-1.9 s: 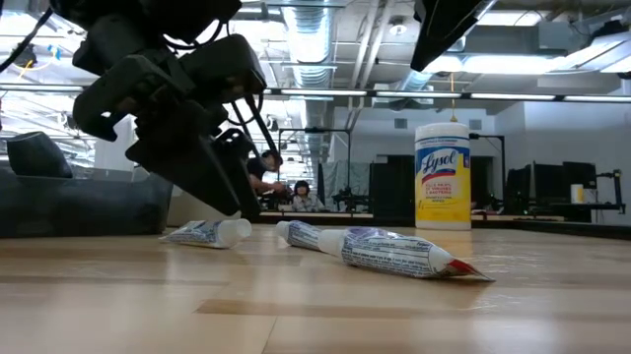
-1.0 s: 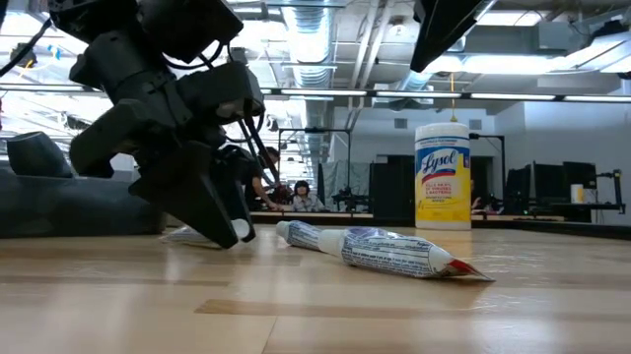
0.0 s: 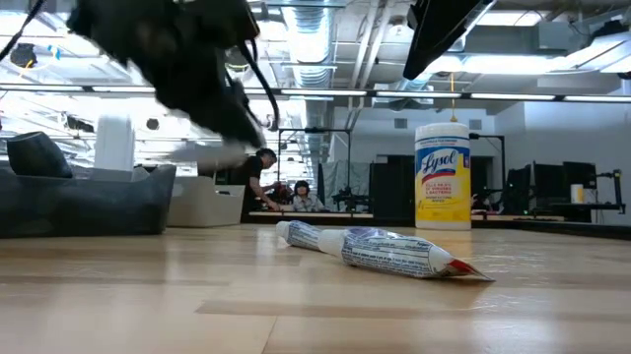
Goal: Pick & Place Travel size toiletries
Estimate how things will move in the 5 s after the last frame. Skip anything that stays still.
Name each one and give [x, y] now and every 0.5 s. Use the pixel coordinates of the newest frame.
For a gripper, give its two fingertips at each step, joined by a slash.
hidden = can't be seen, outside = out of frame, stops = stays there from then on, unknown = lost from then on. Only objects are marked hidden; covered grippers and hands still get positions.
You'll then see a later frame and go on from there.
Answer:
robot's left gripper: [261, 153]/[257, 150] outside outside outside outside [288, 52]/[277, 22] [310, 141]/[289, 129] [322, 190]/[306, 185] [304, 232]/[283, 229] [290, 240]/[278, 238] [285, 240]/[279, 239]
robot's right gripper: [419, 57]/[407, 80] [419, 59]/[408, 81] [413, 63]/[404, 84] [414, 63]/[404, 84] [434, 19]/[419, 53] outside outside outside/[522, 7] outside/[523, 8] outside/[523, 9] outside/[518, 13]

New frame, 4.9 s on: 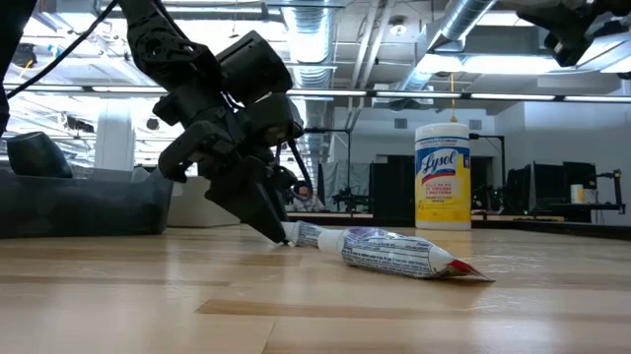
robot's left gripper: [286, 240]/[279, 239] [295, 171]/[290, 166] outside outside outside outside outside outside [334, 93]/[309, 70] [351, 186]/[314, 181] [357, 248]/[319, 249]
robot's right gripper: outside/[520, 12] outside/[517, 13] [532, 36]/[511, 71] [506, 79]/[506, 80] [510, 97]/[507, 99] stops

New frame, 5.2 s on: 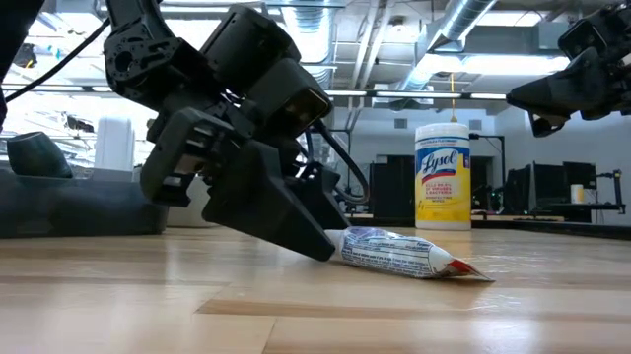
small toothpaste tube: [399, 254] [413, 252] [371, 153] [294, 4] hidden hidden hidden hidden hidden hidden hidden
robot's left gripper: [356, 250]/[324, 252] [345, 251]/[336, 251] [350, 177]/[344, 171] outside outside outside outside outside outside outside outside

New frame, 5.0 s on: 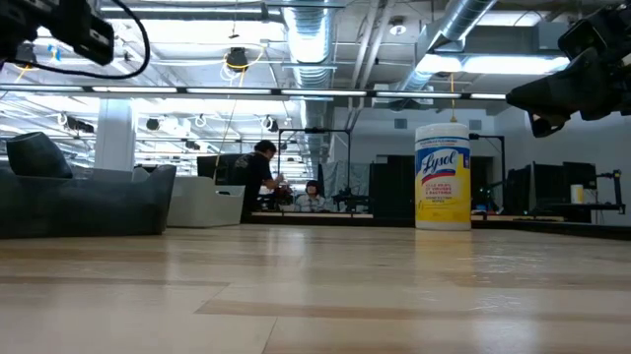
robot's left gripper: outside [79, 0]/outside [80, 12]/outside [82, 27]/outside [82, 31]/outside [90, 45]/[28, 12] [119, 53]/[74, 26] [122, 50]/[79, 22] stops

